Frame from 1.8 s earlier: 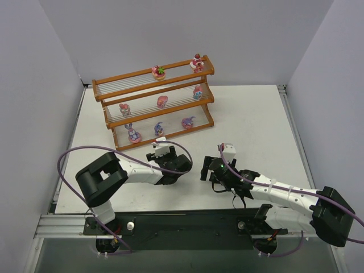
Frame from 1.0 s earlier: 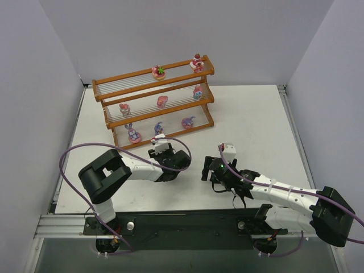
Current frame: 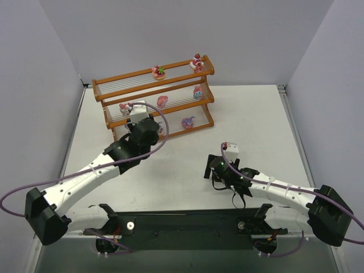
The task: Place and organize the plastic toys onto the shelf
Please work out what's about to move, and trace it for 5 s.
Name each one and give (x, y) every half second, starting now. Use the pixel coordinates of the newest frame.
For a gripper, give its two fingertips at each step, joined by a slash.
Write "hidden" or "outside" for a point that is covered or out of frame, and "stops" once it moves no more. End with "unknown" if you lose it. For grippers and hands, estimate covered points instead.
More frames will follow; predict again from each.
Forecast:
robot's left gripper: (142, 128)/(152, 126) (116, 98)/(128, 96) (109, 87)/(120, 85) (111, 82)/(122, 80) (110, 82)/(120, 80) (109, 82)/(120, 79) (105, 84)/(122, 79) (105, 87)/(122, 82) (102, 86)/(120, 81) (107, 85)/(111, 84) (115, 91)/(116, 91)

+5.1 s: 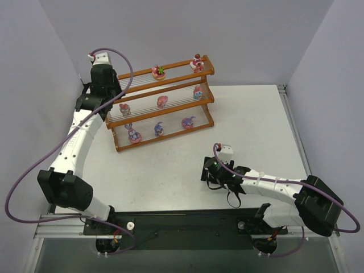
robot's left gripper: (116, 90)/(117, 90) (117, 88)/(118, 88) (118, 86)/(119, 86) (121, 85)/(122, 85) (119, 86)/(120, 86) (100, 79)/(102, 79) (93, 80)/(94, 79) (102, 75)/(102, 75) (104, 74)/(105, 74) (109, 75)/(110, 74) (109, 78)/(109, 78)

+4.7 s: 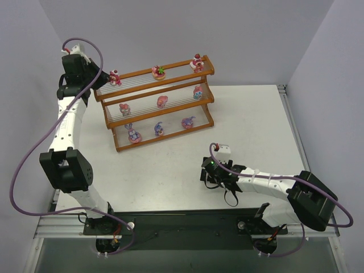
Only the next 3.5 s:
robot's left gripper: (109, 76)/(110, 76) (109, 77)/(109, 77) (110, 80)/(110, 79) (111, 81)/(111, 81) (103, 80)/(110, 75) (89, 97)/(108, 88) (91, 142)/(112, 137) (88, 151)/(110, 147)
robot's right gripper: (204, 176)/(216, 177) (204, 175)/(216, 177) (204, 175)/(216, 177) (204, 175)/(216, 177) (204, 174)/(217, 176) (211, 161)/(229, 165) (218, 152)/(234, 154) (221, 157)/(237, 157)

